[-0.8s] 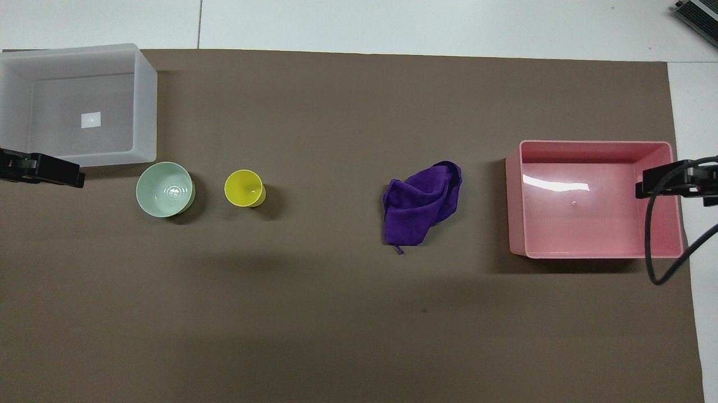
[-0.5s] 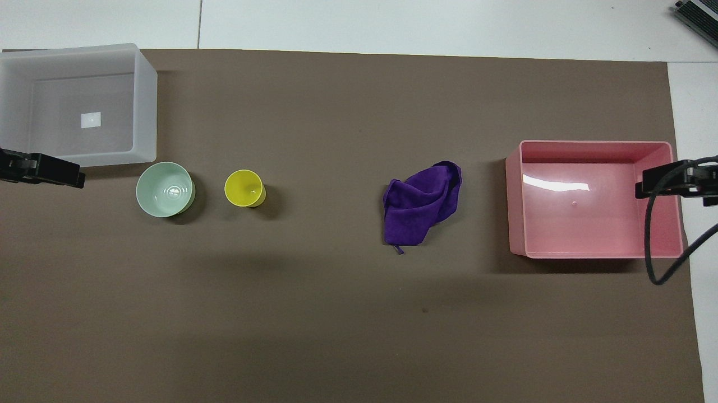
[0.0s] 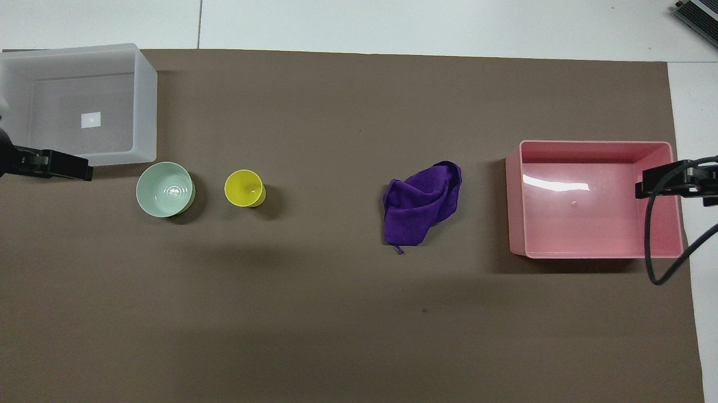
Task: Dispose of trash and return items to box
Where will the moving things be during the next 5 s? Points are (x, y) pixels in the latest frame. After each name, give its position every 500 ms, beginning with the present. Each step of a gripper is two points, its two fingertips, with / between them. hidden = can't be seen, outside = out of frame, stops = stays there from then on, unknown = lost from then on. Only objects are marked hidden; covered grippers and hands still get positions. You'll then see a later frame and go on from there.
mint green bowl: (165, 189) (165, 189) (165, 189) (165, 189) (166, 176) (127, 151) (93, 109) (88, 91) (102, 99) (103, 102) hidden
purple cloth: (421, 203) (421, 203) (421, 203) (421, 203) (421, 203) (422, 203) (422, 205) (425, 201) (475, 183) (587, 172) (603, 189)
robot's left gripper: (84, 172)/(25, 168) (122, 163)/(70, 162) (146, 160)/(103, 162) (161, 168)/(123, 172) (145, 173)/(142, 173) (102, 161)/(101, 161) (50, 107)/(49, 108) (53, 88)/(52, 88) (78, 101)/(73, 101) (83, 90)/(36, 91) (139, 129)/(88, 122)
robot's right gripper: (702, 200)/(639, 192) (655, 183)/(595, 180) (534, 168)/(484, 166) (466, 175)/(424, 175) (451, 187)/(412, 190) (445, 193)/(414, 199) (431, 195)/(429, 195) (430, 189)/(428, 188) (483, 167)/(480, 167) (602, 157)/(599, 157) (622, 177)/(620, 177)

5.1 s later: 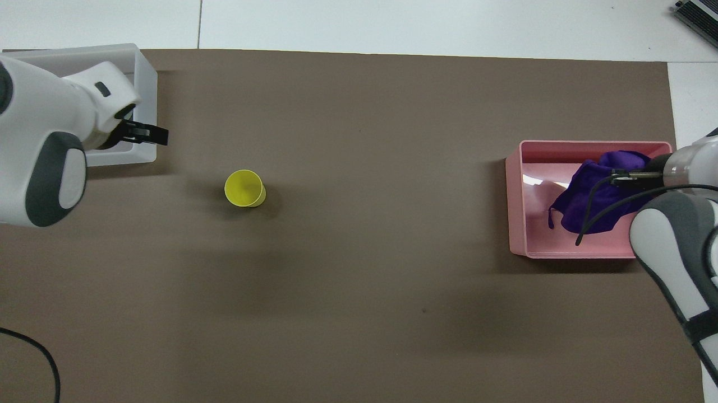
yellow cup: (245, 188) (245, 188) (251, 175) (230, 160) (143, 103) (88, 74) (97, 85) (99, 93) (94, 93) stops
purple cloth: (604, 191) (579, 202) (567, 206) stops
robot's left gripper: (153, 135)/(103, 128) (231, 168)/(190, 163) (240, 175)/(236, 174) (220, 163)/(218, 163) (121, 104)/(118, 105) (72, 79)/(70, 80) (70, 83)/(68, 84) (94, 94)/(79, 99) (84, 92)/(36, 90) (120, 120)/(65, 107) (99, 161)/(38, 150)
robot's right gripper: (616, 180)/(614, 180) (585, 193)/(583, 193) (581, 195)/(567, 194) (590, 190)/(547, 185) (624, 188)/(571, 180) (690, 201)/(626, 190) (709, 208)/(643, 200) (704, 209)/(638, 202) stops

